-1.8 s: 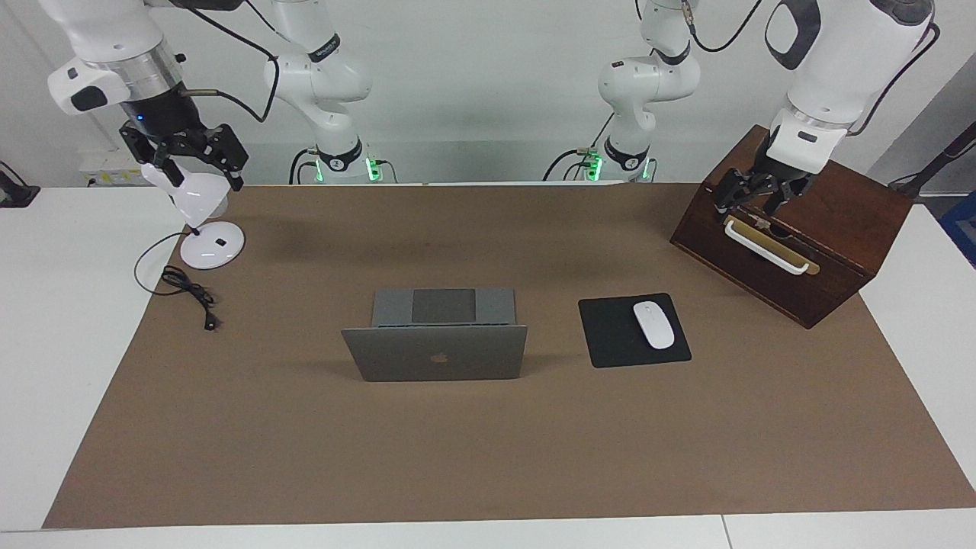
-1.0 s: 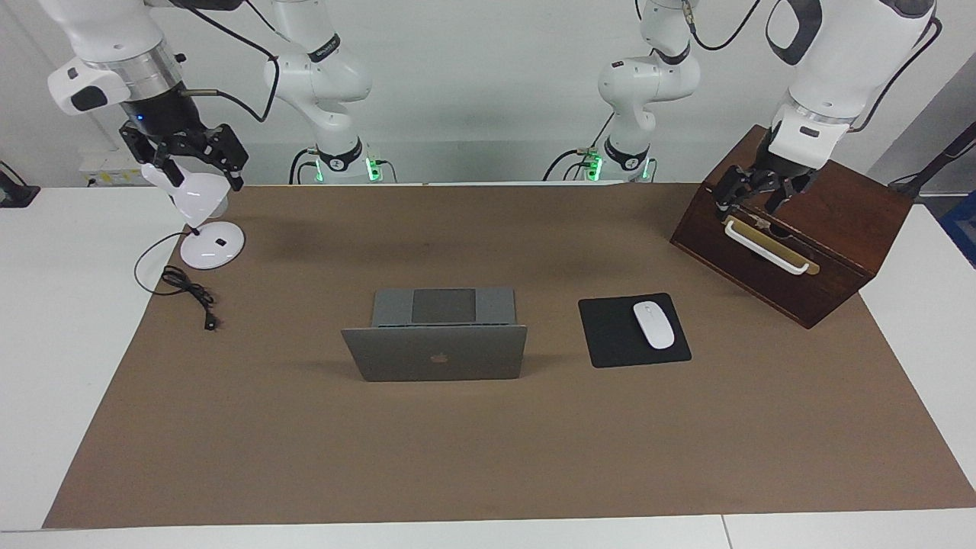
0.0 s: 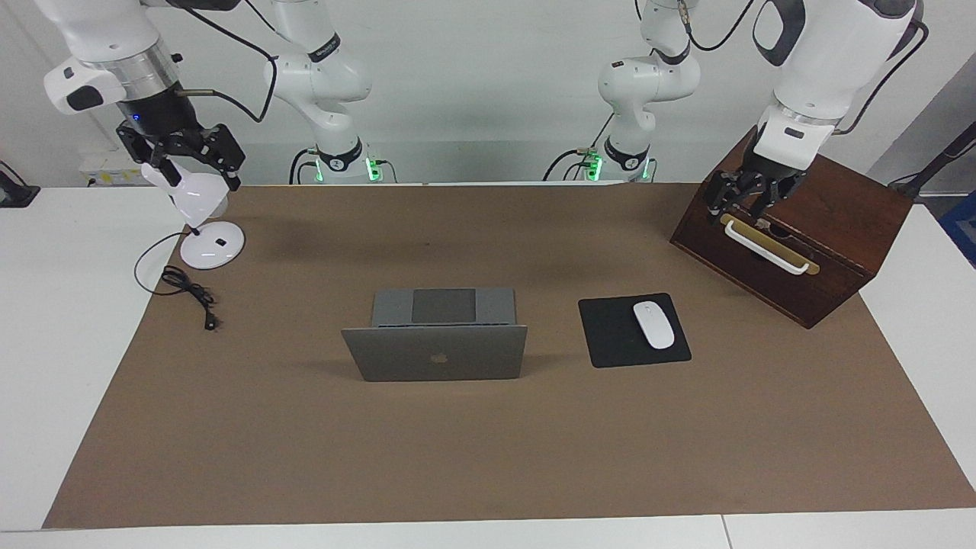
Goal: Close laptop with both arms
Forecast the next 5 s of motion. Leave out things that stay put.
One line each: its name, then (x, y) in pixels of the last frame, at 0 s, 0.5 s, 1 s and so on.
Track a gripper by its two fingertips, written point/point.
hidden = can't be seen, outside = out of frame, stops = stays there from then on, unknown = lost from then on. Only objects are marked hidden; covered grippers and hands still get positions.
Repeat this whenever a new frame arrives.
robot's left gripper: (714, 220)/(755, 214) (679, 240)/(687, 236) (638, 250)/(640, 245) (600, 267)/(600, 261) (582, 270)/(582, 270) (556, 282)/(556, 282) (535, 288)/(535, 288) (517, 290)/(517, 290) (507, 297)/(506, 297) stops
robot's right gripper: (178, 184)/(234, 188) (176, 185)/(232, 189) (171, 219)/(218, 222) (187, 289)/(198, 290) (223, 345)/(224, 345) (290, 360)/(291, 360) (354, 352)/(354, 352) (389, 342)/(389, 342) (398, 342)/(398, 342) stops

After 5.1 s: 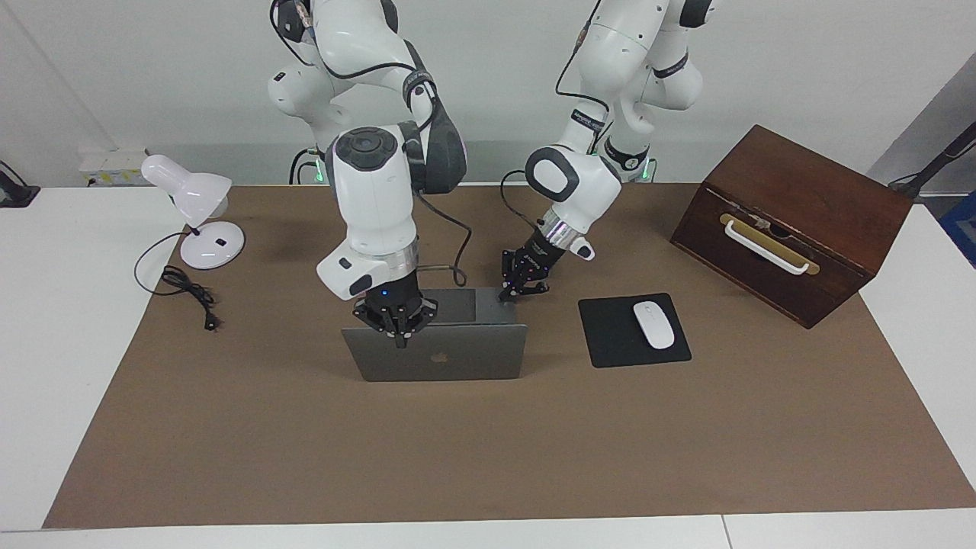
robot's right gripper: (401, 345)/(402, 345) (408, 334)/(409, 334) (418, 324)/(419, 324) (421, 315)/(421, 315) (419, 311)/(420, 311) (419, 308)/(419, 308) stops

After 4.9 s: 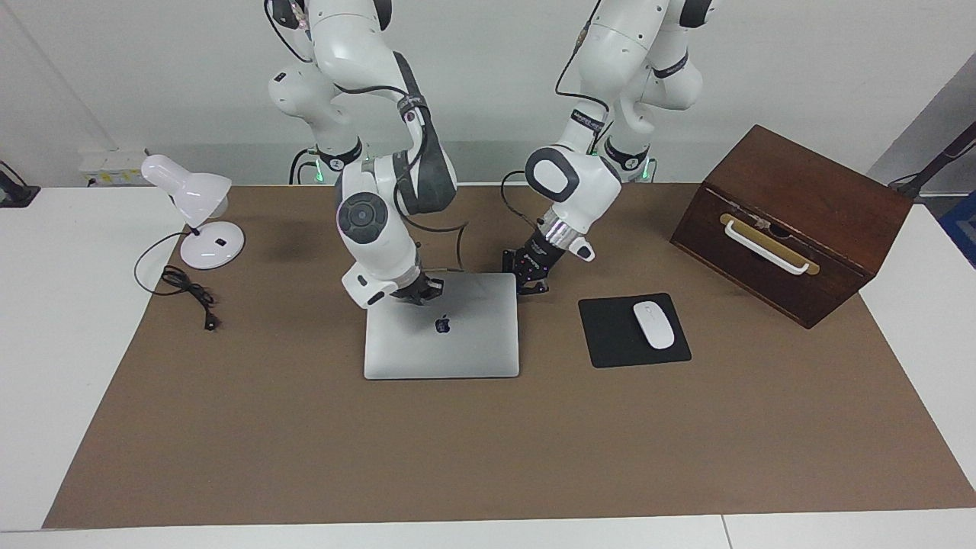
robot's left gripper: (503, 301)/(503, 301) (504, 301)/(503, 301) (504, 301)/(503, 301) (507, 302)/(507, 301) (508, 302)/(507, 301) (508, 302)/(507, 301) (508, 302)/(507, 301) (508, 302)/(507, 301) (508, 302)/(508, 301) (510, 303)/(509, 302) (524, 311)/(523, 311)
robot's right gripper: (419, 302)/(420, 302) (421, 302)/(421, 302) (422, 302)/(423, 302) (423, 301)/(424, 301) (424, 301)/(424, 301) (425, 302)/(425, 302) (424, 304)/(424, 304) (424, 303)/(424, 303) (424, 294)/(424, 294) (410, 288)/(411, 288) (360, 284)/(361, 284)

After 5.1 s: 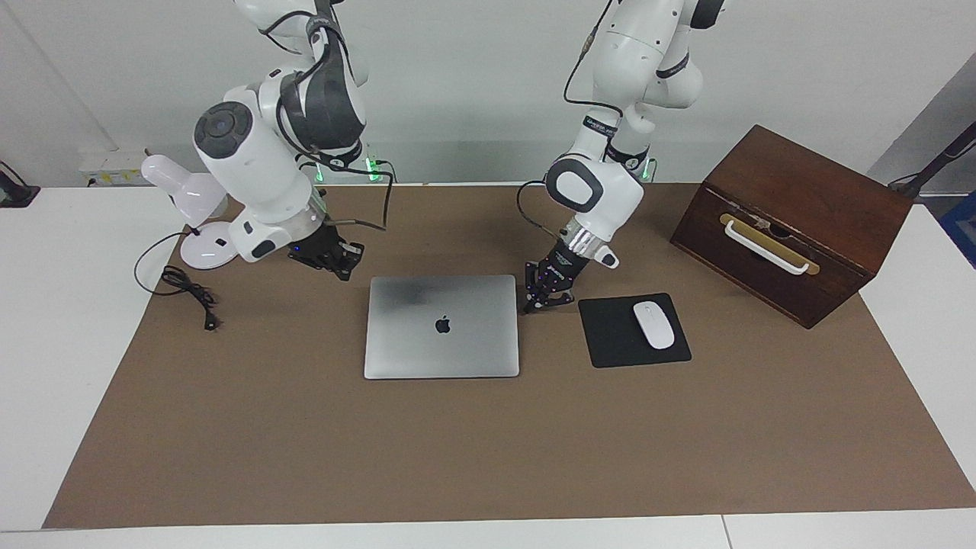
robot's left gripper: (528, 314)/(528, 313) (540, 323)/(540, 323) (572, 338)/(571, 338) (629, 361)/(629, 360) (664, 374)/(664, 374) (730, 384)/(729, 384) (762, 380)/(762, 380) (757, 315)/(757, 315) (737, 260)/(746, 253) (716, 230)/(753, 214) (706, 229)/(746, 214)
robot's right gripper: (346, 277)/(347, 277) (301, 251)/(301, 251) (274, 235)/(274, 235) (237, 213)/(243, 214) (197, 194)/(248, 196) (184, 185)/(242, 188) (179, 185)/(239, 186) (169, 179)/(231, 181) (175, 176)/(236, 177) stops

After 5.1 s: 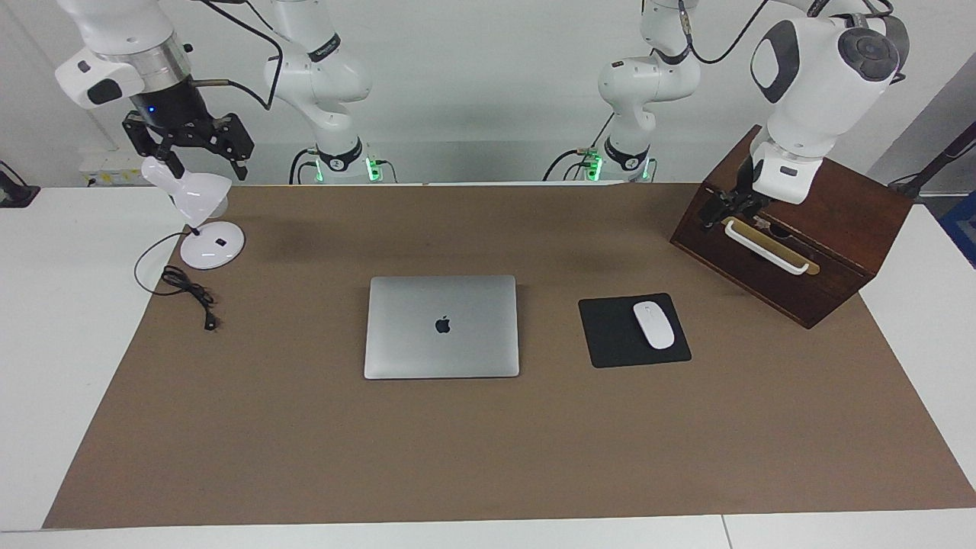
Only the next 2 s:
robot's left gripper: (707, 229)/(746, 214) (709, 204)/(753, 194) (699, 198)/(745, 190) (699, 195)/(745, 187) (710, 198)/(755, 189)

